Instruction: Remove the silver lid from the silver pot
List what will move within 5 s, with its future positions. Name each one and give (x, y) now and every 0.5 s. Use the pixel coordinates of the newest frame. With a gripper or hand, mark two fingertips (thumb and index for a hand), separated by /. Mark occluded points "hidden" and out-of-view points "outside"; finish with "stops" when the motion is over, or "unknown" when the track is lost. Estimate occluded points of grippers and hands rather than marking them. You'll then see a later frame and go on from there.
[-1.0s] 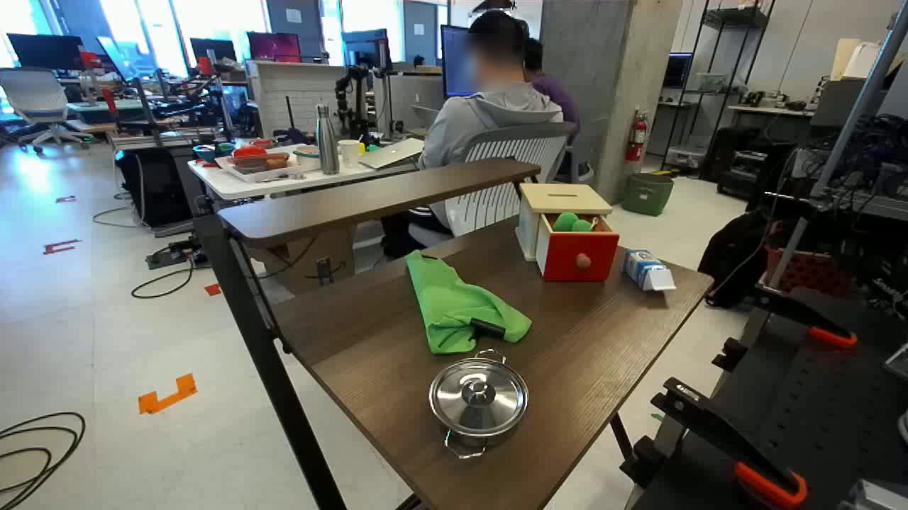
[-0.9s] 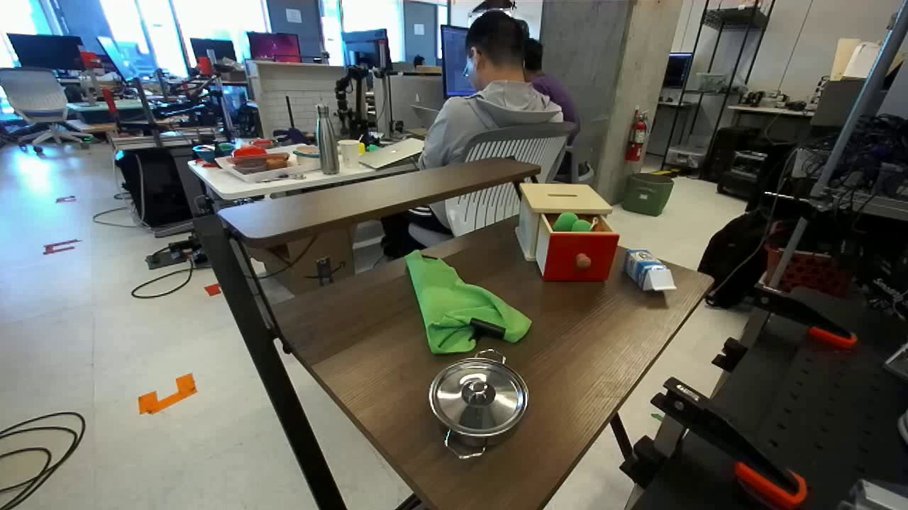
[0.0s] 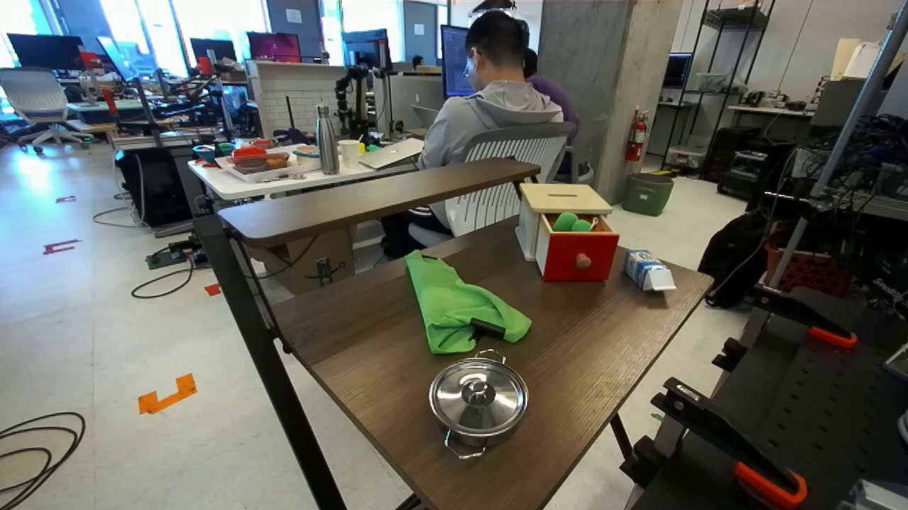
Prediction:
silver pot lid: (478, 395) (478, 395) (478, 395) (478, 395) (478, 395) (478, 395) (478, 395) (476, 394) (468, 385) (435, 315) (401, 282)
gripper: outside outside (745, 73)/(735, 84) (633, 217)/(608, 267) (571, 298)/(526, 348) (544, 337)/(492, 385) (518, 373)/(478, 411) (501, 380)/(470, 407) (478, 376)/(466, 386) (449, 317)/(436, 323) (412, 265)/(398, 268)

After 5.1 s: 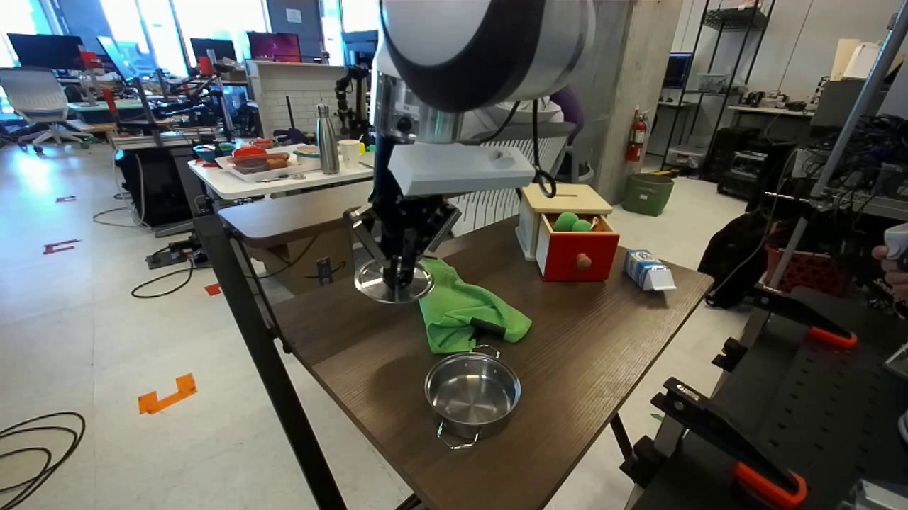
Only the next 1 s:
silver pot lid: (393, 279) (373, 328) (366, 337)
human hand: (901, 234)/(875, 252) (891, 245)/(855, 268) (887, 237)/(851, 258)
gripper: (406, 276)/(392, 280) (384, 325)/(370, 329) (380, 330)/(361, 336)

